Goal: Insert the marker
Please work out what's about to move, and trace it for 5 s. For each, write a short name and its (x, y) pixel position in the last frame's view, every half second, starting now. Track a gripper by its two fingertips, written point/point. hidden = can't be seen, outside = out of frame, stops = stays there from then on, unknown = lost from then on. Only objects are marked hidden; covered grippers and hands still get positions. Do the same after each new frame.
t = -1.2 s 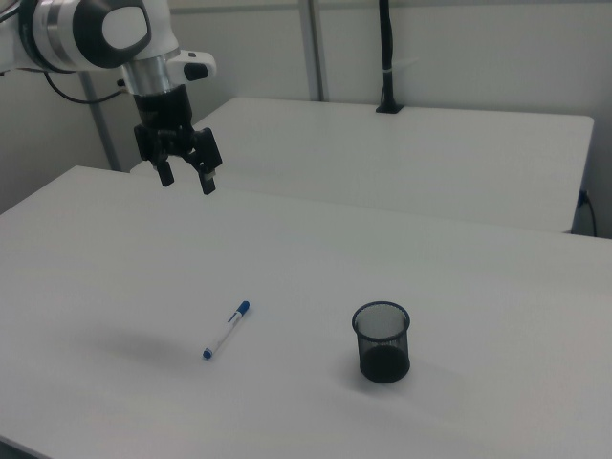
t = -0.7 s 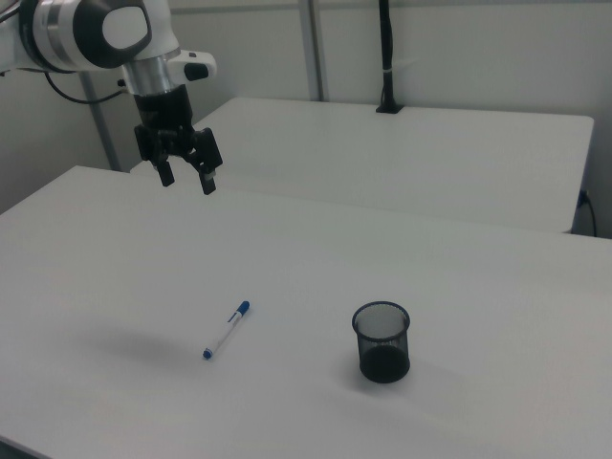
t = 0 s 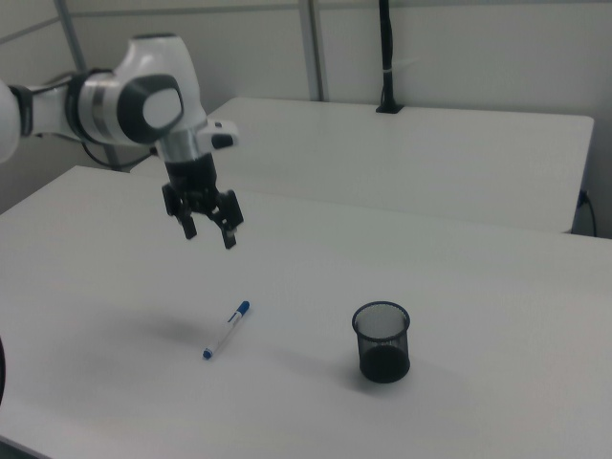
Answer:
blue and white marker: (227, 330) (228, 329) (229, 329) (230, 328) (284, 294) (341, 260) (390, 276) (388, 309) (385, 324) (386, 333) (386, 333)
gripper: (231, 245)/(195, 237) (248, 294)/(215, 286) (252, 318)/(233, 314) (246, 316)/(240, 314) (287, 265)/(281, 263) (354, 241)/(348, 238) (415, 253)/(408, 250) (411, 287)/(404, 284) (395, 266)/(363, 254) (277, 218)/(241, 212) (202, 183)/(163, 180)

